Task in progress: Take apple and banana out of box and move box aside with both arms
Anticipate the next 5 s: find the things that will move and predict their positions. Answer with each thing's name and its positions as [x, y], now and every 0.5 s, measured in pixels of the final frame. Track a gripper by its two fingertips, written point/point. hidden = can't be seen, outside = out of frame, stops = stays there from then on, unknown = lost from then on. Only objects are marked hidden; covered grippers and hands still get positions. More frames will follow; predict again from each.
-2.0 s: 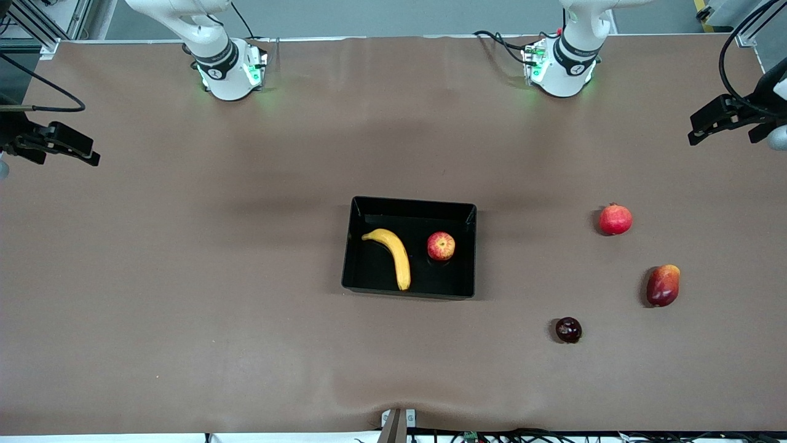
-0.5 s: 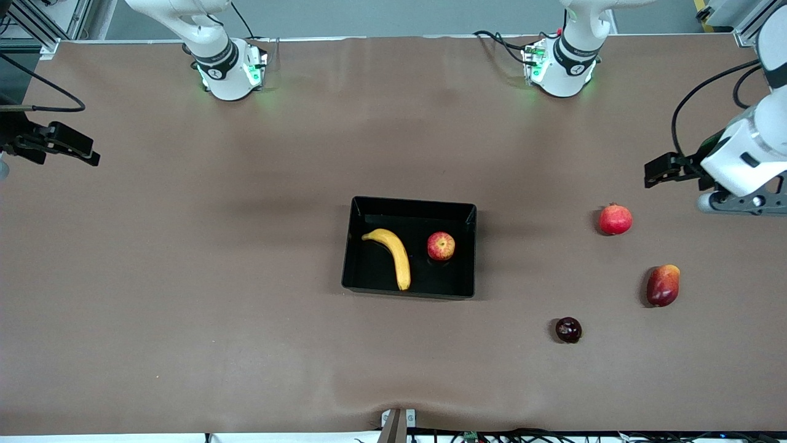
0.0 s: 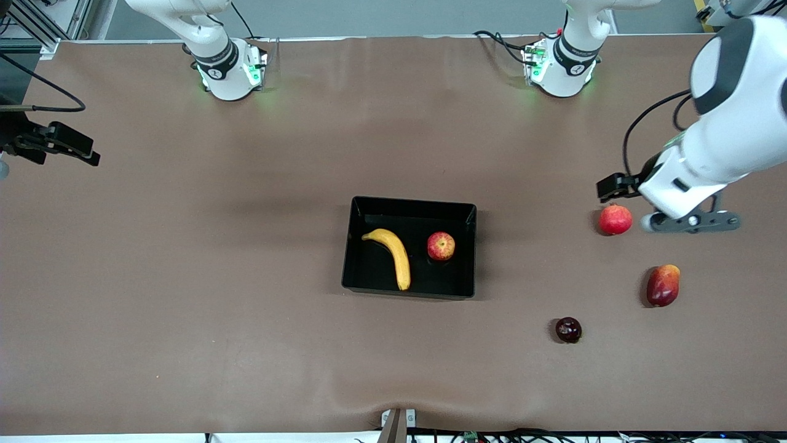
red-yellow apple: [441, 246] [441, 246] [441, 246] [441, 246] [441, 246] hidden [441, 246] [442, 247] [448, 251] [474, 263] [530, 264]
robot's left gripper: [602, 199]/[649, 198] [555, 228]/[597, 223] [489, 257]/[526, 246] [450, 263]/[483, 248] [431, 260]/[462, 243] [421, 252]/[451, 236] [424, 252]/[453, 236] [427, 251]/[452, 237] [428, 255]/[452, 241] [446, 266]/[472, 248] [531, 269]/[563, 253]

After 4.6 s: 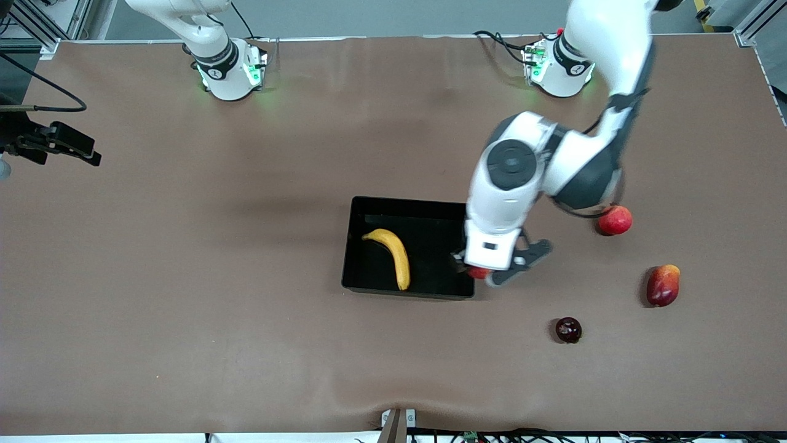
red-yellow apple: [480, 266] [545, 263] [609, 261] [646, 260] [640, 263] [634, 265] [629, 267] [624, 271] [619, 274] stops
robot's left gripper: [463, 268]/[490, 250] [552, 272]/[585, 257] [617, 268]/[647, 256] [641, 263]/[669, 254] [635, 260]/[662, 253] [624, 262]/[651, 256] [614, 269]/[641, 263] [599, 272]/[625, 266] [605, 276]/[632, 269] [604, 280]/[636, 272] [604, 277]/[642, 270]

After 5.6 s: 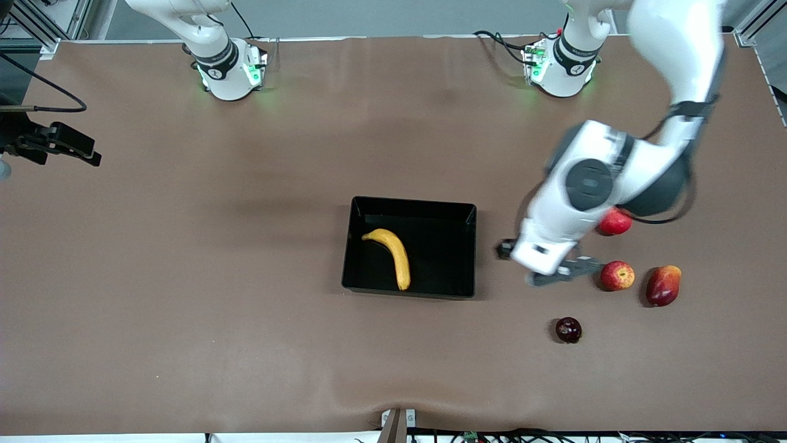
yellow banana: [391, 255] [391, 255] [391, 255] [391, 255] [390, 255] [389, 255] [389, 256] [392, 259] [420, 265] [478, 269] [550, 267]
robot's left gripper: [509, 257]/[548, 246] [427, 250]/[464, 241] [390, 248]/[424, 240] [384, 256]/[416, 248] [379, 256]/[410, 249] [388, 258]/[404, 254] [388, 259]/[402, 256] [391, 260]/[405, 256] [409, 271]/[424, 266] [481, 275]/[499, 270] [557, 274]/[574, 268]
robot's right gripper: [47, 160]/[97, 161] [46, 160]/[97, 161] [46, 160]/[97, 161] [46, 160]/[97, 161] [46, 160]/[97, 161] [46, 160]/[97, 161] [46, 160]/[97, 161] [47, 160]/[97, 161] [52, 163]/[101, 163] [96, 177]/[143, 174] [159, 210]/[203, 203]

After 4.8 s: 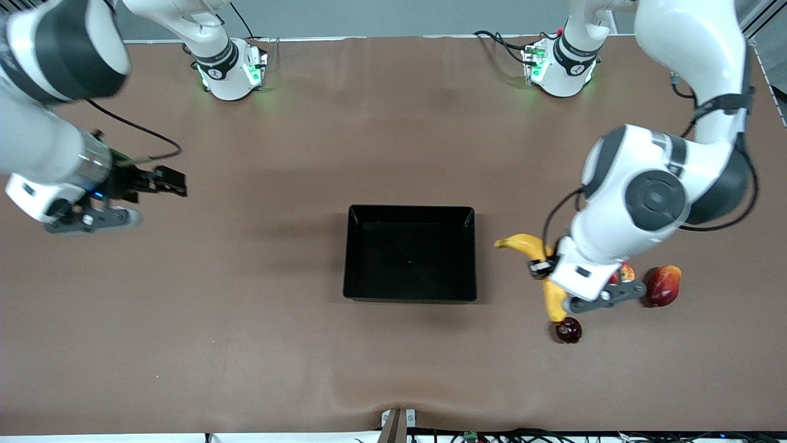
yellow banana: [537, 269] [575, 261] [571, 259] [564, 256] stops
black rectangular box: [409, 253] [409, 253] [409, 253] [409, 253] [409, 253] [408, 255] [389, 259] [310, 265] [226, 258] [158, 259] [149, 270]
robot's left gripper: [538, 275]/[555, 271] [576, 264]/[591, 258] [569, 262]/[583, 256] [564, 258]/[577, 253] [561, 257]/[573, 252] [560, 266]/[587, 255] [598, 273]/[633, 257] [651, 265]/[693, 249] [669, 233]/[717, 217] [680, 200]/[733, 188] [691, 186]/[746, 177]
robot's right gripper: [138, 197]/[183, 191] [211, 238]/[252, 228] [284, 258]/[320, 252] [333, 251]/[368, 248] [339, 252]/[366, 251] [352, 255]/[353, 255] [329, 260]/[331, 260] [240, 256]/[241, 257] [139, 259]/[140, 259] [98, 262]/[99, 262] [90, 269]/[91, 269]

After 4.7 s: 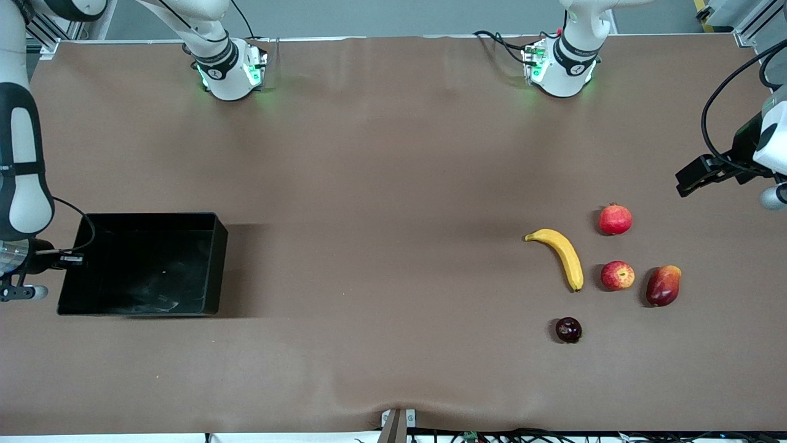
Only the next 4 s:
robot's left gripper: [682, 193]/[735, 180] [701, 177]/[757, 169] [697, 152]/[751, 148] [695, 144]/[748, 141] [692, 143]/[744, 139] [692, 144]/[744, 140] [689, 146]/[741, 142] [688, 147]/[740, 143] [661, 147]/[714, 146]
robot's right gripper: [87, 265]/[88, 265] [100, 271]/[101, 271] [85, 277]/[106, 277] [70, 275]/[107, 270] [77, 230]/[121, 226] [56, 161]/[105, 162] [45, 145]/[95, 148] [49, 149]/[98, 151] [48, 154]/[98, 156]

